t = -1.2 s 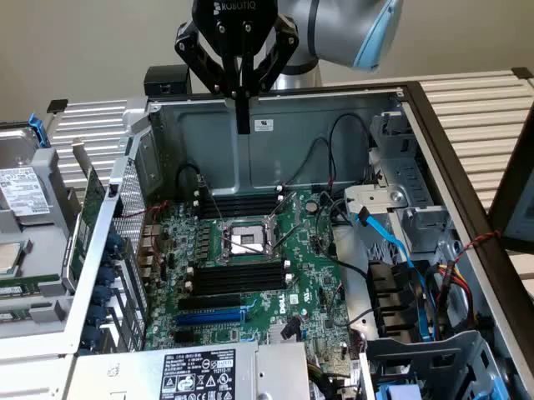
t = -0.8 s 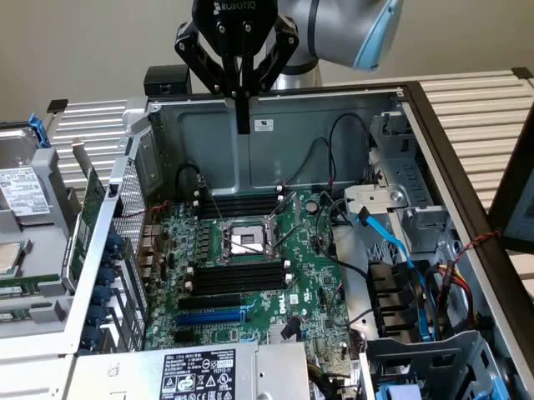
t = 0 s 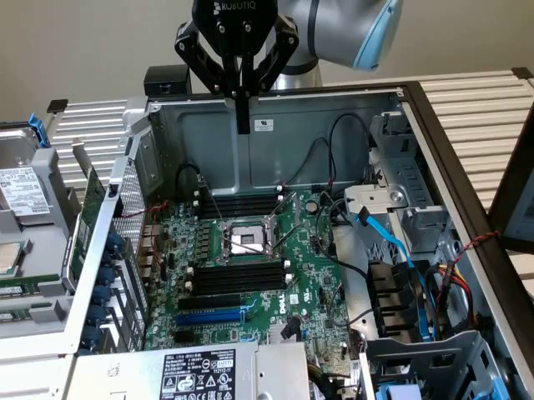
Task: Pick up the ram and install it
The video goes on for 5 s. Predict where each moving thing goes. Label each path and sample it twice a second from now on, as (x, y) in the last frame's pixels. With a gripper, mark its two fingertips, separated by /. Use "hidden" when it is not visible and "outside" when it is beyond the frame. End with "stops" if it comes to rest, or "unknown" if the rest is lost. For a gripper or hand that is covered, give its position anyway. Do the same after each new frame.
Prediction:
black two-finger gripper: (240, 133)/(247, 133) (229, 135)/(235, 135) (217, 136)/(224, 136) (206, 138)/(212, 138) (191, 140)/(198, 140) (175, 142)/(181, 142) (158, 145)/(165, 144) (141, 147)/(147, 146) (120, 149)/(126, 149) (98, 152)/(105, 151) (75, 156)/(82, 155)

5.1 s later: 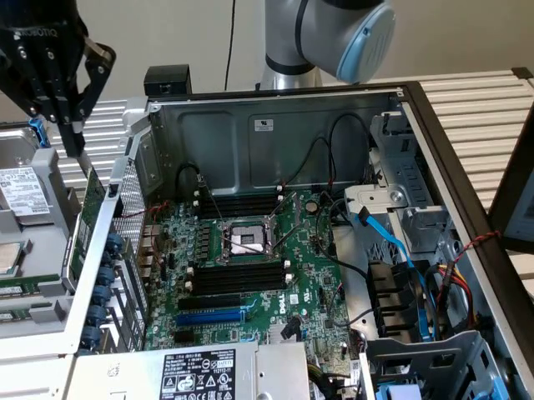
black two-finger gripper: (71, 157)/(78, 156) (53, 163)/(60, 163) (35, 170)/(42, 169) (18, 177)/(24, 176) outside outside outside outside outside outside outside

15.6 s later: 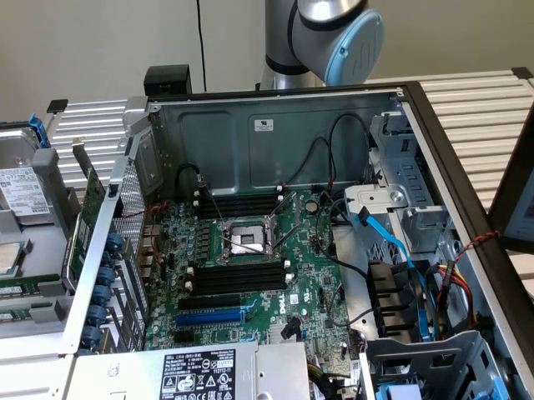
black two-finger gripper: outside outside outside outside outside outside (3, 258)/(0, 277) (5, 266)/(0, 285) (8, 273)/(1, 292) (11, 278)/(2, 299) (13, 283)/(4, 303)

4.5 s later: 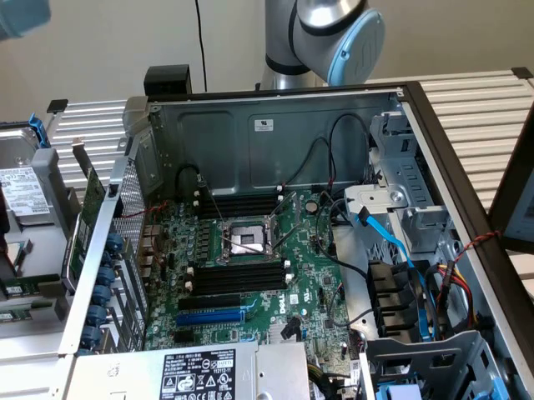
green RAM stick: (10, 315) (10, 315) (10, 315) (10, 315) (10, 315) (10, 315) (10, 314) (10, 312) (7, 299) (5, 286) (3, 272)
black two-finger gripper: (11, 278)/(2, 299) (13, 283)/(4, 303) (16, 287)/(7, 308) (18, 292)/(10, 312) (20, 297)/(13, 316) (21, 302)/(16, 318) (21, 305)/(18, 317) (20, 307)/(19, 312) (13, 294)/(11, 299) (6, 281)/(4, 286) (1, 268)/(0, 273)

